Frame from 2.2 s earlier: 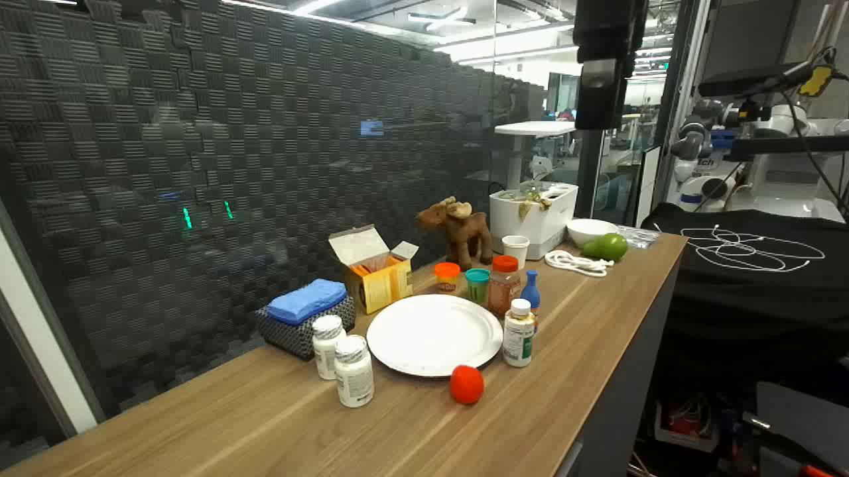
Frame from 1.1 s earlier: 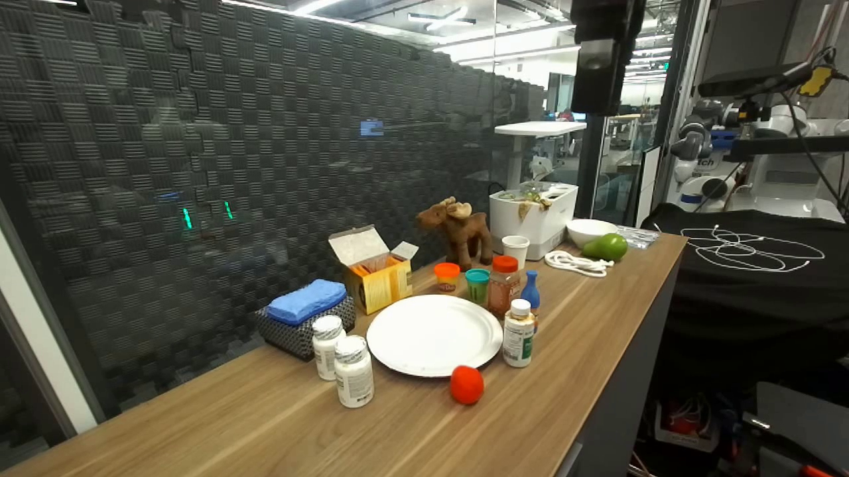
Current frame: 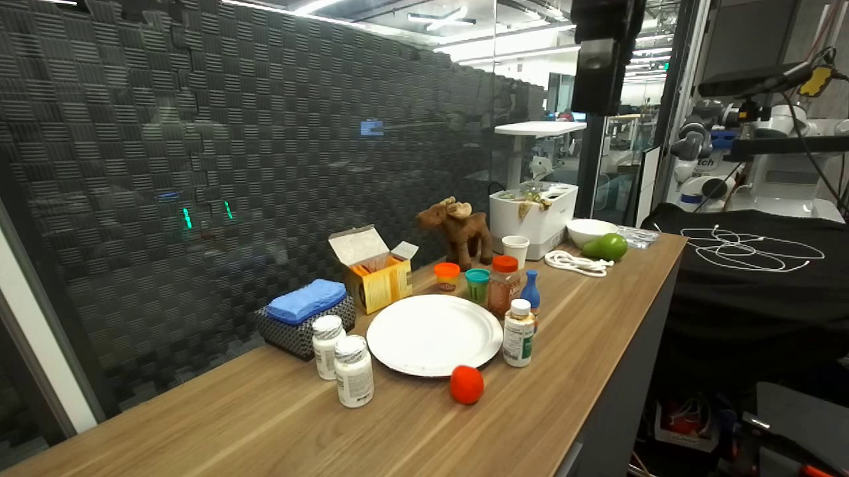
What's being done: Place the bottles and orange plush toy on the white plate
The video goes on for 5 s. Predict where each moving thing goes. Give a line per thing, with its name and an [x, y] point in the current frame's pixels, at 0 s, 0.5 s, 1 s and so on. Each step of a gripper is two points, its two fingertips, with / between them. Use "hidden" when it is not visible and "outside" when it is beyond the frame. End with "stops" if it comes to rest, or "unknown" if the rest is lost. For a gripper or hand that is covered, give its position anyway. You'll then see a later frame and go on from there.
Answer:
small white pill bottle: [329, 347] [329, 347] [329, 347] [329, 347] [329, 347] [329, 347] [329, 347] [329, 347] [324, 335] [337, 300] [362, 286]
gripper: [601, 114]/[589, 111] [588, 131]/[572, 135] [479, 202]/[432, 231] [402, 240]/[344, 274] [356, 279]/[295, 311] [353, 301]/[296, 334] [353, 311]/[297, 340] [349, 324]/[312, 345] [339, 323]/[312, 338] [343, 265]/[316, 277] [396, 278]/[372, 290]

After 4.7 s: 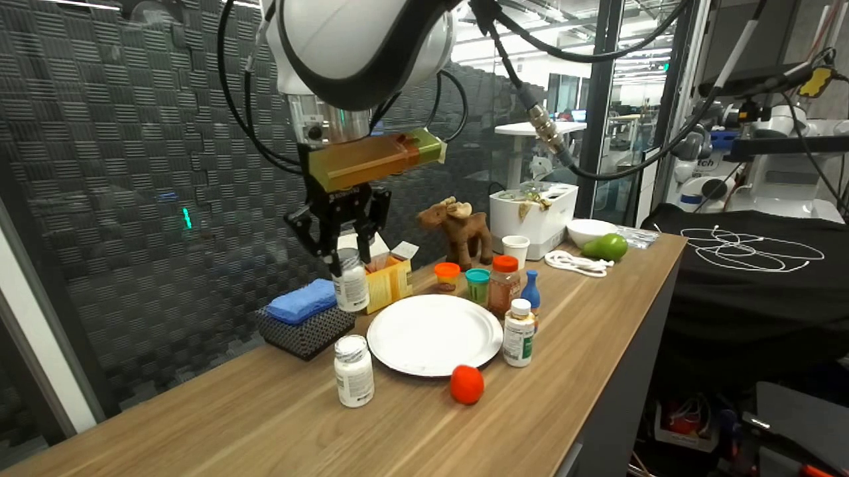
small white pill bottle: [350, 280] [372, 292] [393, 305] [406, 314] stops
gripper: [364, 261]/[339, 273] [416, 290]/[393, 302] [420, 298]/[397, 308] [417, 300]/[394, 308] [413, 300]/[389, 307] [415, 290]/[366, 305] [439, 258]/[389, 272] [471, 246]/[425, 264] [497, 234]/[453, 252] [530, 245]/[486, 262] [547, 258]/[501, 273]

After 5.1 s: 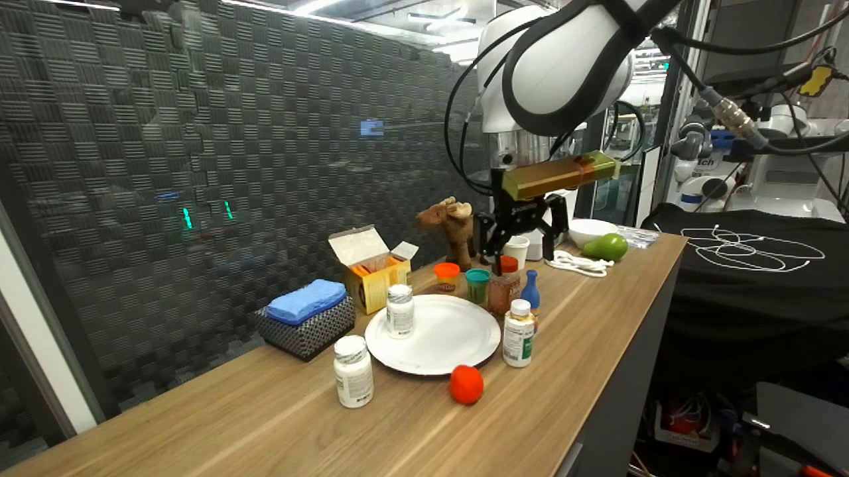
spice bottle with red lid: [504, 286] [504, 286] [504, 286] [505, 285] [479, 273] [451, 261] [435, 279] [426, 291] [418, 295] stops
gripper: [547, 260]/[500, 275] [540, 262]/[493, 272] [523, 265]/[494, 271] [520, 266]/[496, 271] [511, 228]/[486, 234] [465, 224]/[439, 231] [446, 262]/[421, 270] [440, 266]/[416, 273] [431, 273]/[407, 279] [444, 263]/[399, 273] [460, 242]/[417, 251]

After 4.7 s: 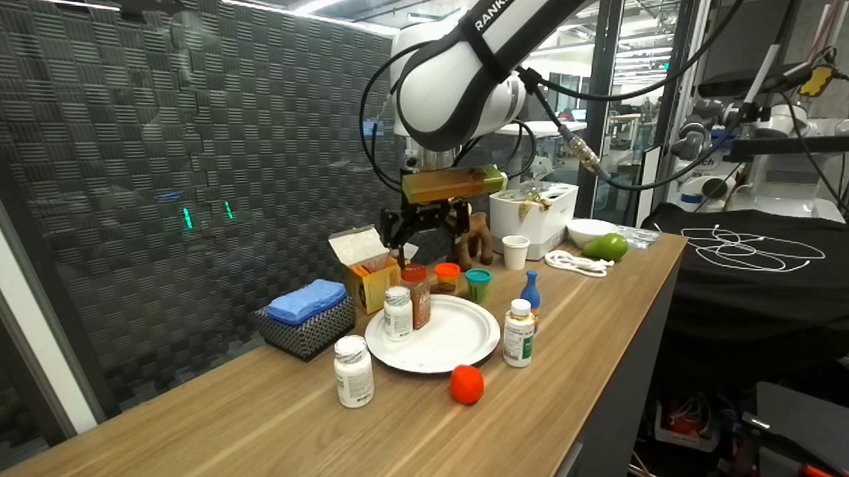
Play-Doh tub with orange lid: [447, 277] [447, 277] [447, 277] [447, 277] [447, 277] [440, 264] [428, 243] [434, 234] [457, 257] [455, 293] [445, 308]
gripper: [450, 256]/[404, 266] [465, 236]/[423, 245] [470, 248]/[431, 259] [465, 264]/[428, 277] [463, 270]/[431, 282] [451, 260]/[432, 267] [432, 227]/[411, 235] [439, 219]/[418, 229] [466, 241]/[446, 252] [462, 287]/[440, 302] [452, 293]/[427, 305]

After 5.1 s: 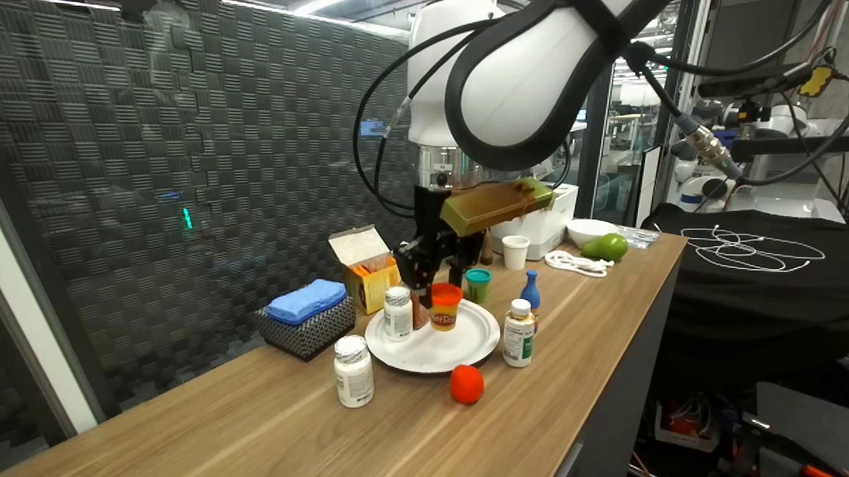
Play-Doh tub with orange lid: [444, 307] [442, 323] [428, 337] [415, 337] stops
gripper: [452, 293]/[427, 305] [452, 309]/[426, 321] [439, 323]/[413, 336] [426, 323]/[399, 335] [420, 324]/[393, 335] [424, 310]/[374, 330] [405, 277]/[348, 295] [400, 300]/[338, 326] [400, 323]/[343, 358] [386, 330]/[332, 368] [368, 341]/[334, 367]

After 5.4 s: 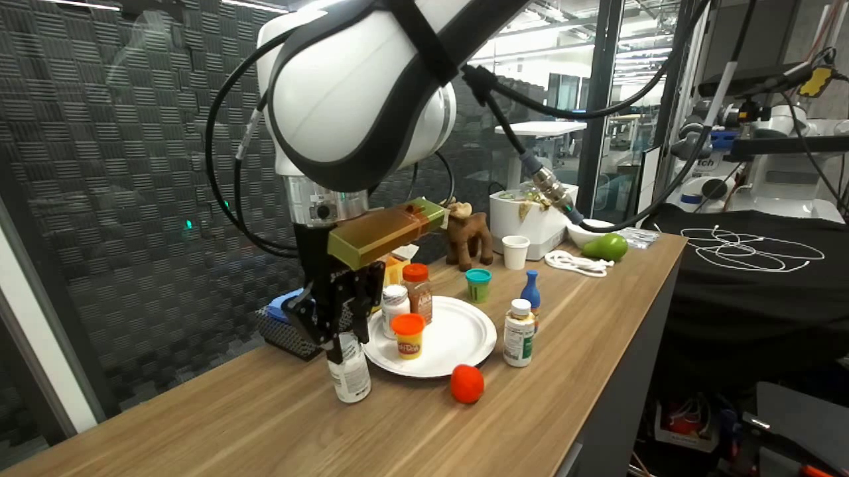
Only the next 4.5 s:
large white pill bottle: [349, 367] [357, 319] [392, 275] [436, 280] [450, 301] [447, 319] [435, 325] [425, 327] stops
gripper: [360, 341]/[337, 359] [361, 298]/[337, 312] [412, 243]/[387, 250] [455, 264]/[431, 270] [468, 283]/[443, 288] [463, 307]/[438, 311] [450, 308]/[426, 311] [440, 312]/[414, 314] [445, 312]/[404, 317] [464, 271]/[408, 277]

